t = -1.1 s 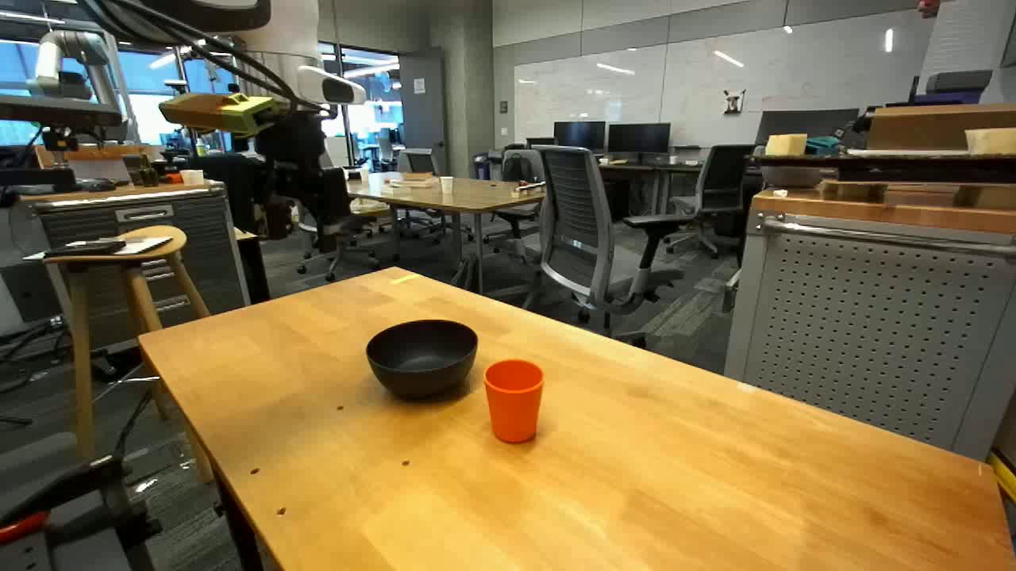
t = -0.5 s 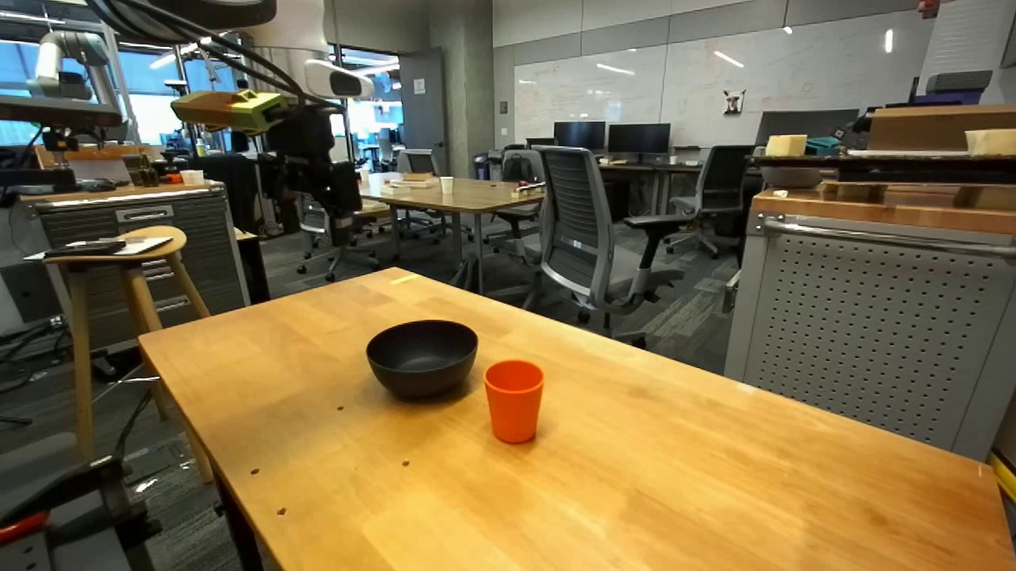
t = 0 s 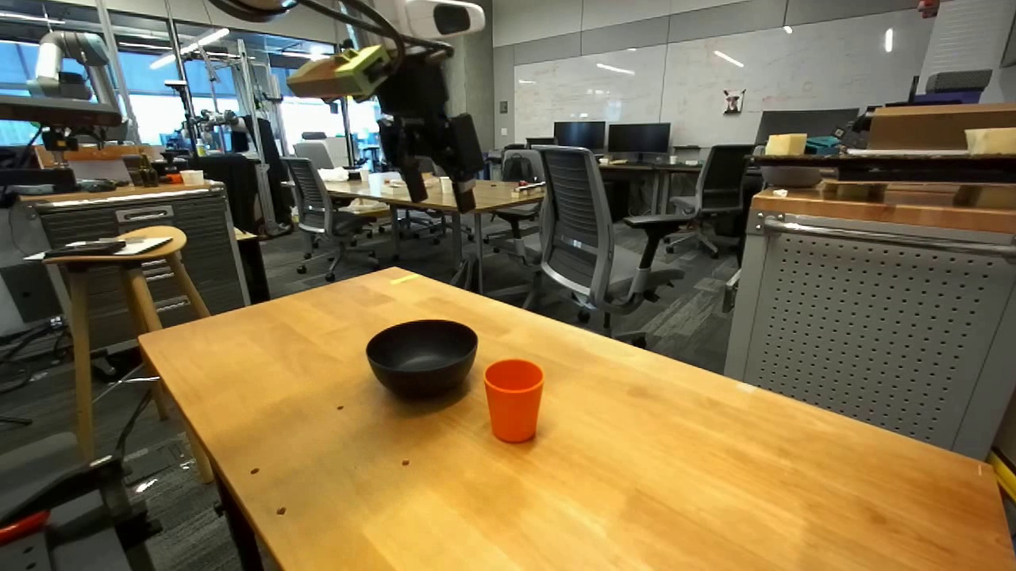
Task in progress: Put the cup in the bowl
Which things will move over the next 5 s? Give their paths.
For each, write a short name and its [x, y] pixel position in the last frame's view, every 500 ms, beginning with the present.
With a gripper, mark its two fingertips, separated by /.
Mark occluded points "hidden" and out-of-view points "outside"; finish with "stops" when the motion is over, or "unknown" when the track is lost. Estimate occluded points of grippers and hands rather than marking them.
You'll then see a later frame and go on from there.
orange cup: [514, 400] [514, 400] [514, 400] [514, 400] [514, 400] [514, 401] [501, 399] [480, 384] [451, 360] [417, 331] [384, 303]
black bowl: [422, 358] [422, 358] [422, 358] [422, 358] [422, 358] [422, 358] [422, 358] [422, 358] [417, 354] [409, 349] [402, 343]
gripper: [467, 211]/[423, 203] [493, 299]/[454, 280] [527, 352]/[491, 324] [535, 389]/[502, 357] [530, 424]/[498, 388] [520, 435]/[499, 410] [513, 418]/[510, 415] [506, 390]/[503, 387] [449, 343]/[447, 342] [422, 315]/[420, 314] [396, 289]/[394, 289]

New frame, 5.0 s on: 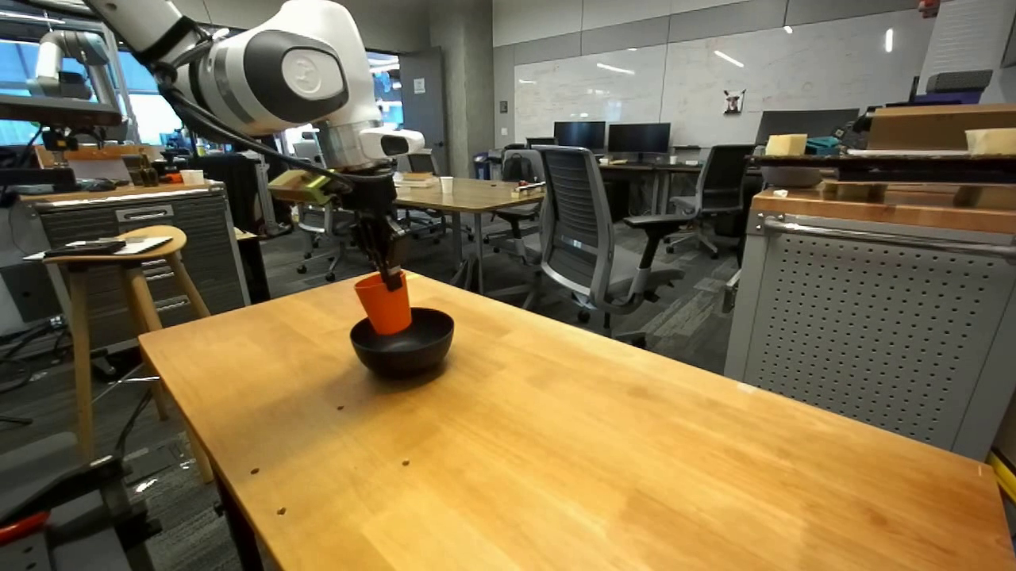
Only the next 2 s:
orange cup: [384, 303] [398, 325] [408, 338] stops
gripper: [396, 289]/[394, 289] [408, 329]/[406, 328] [423, 337]/[415, 332] [428, 307]/[404, 294] [418, 258]/[389, 246]

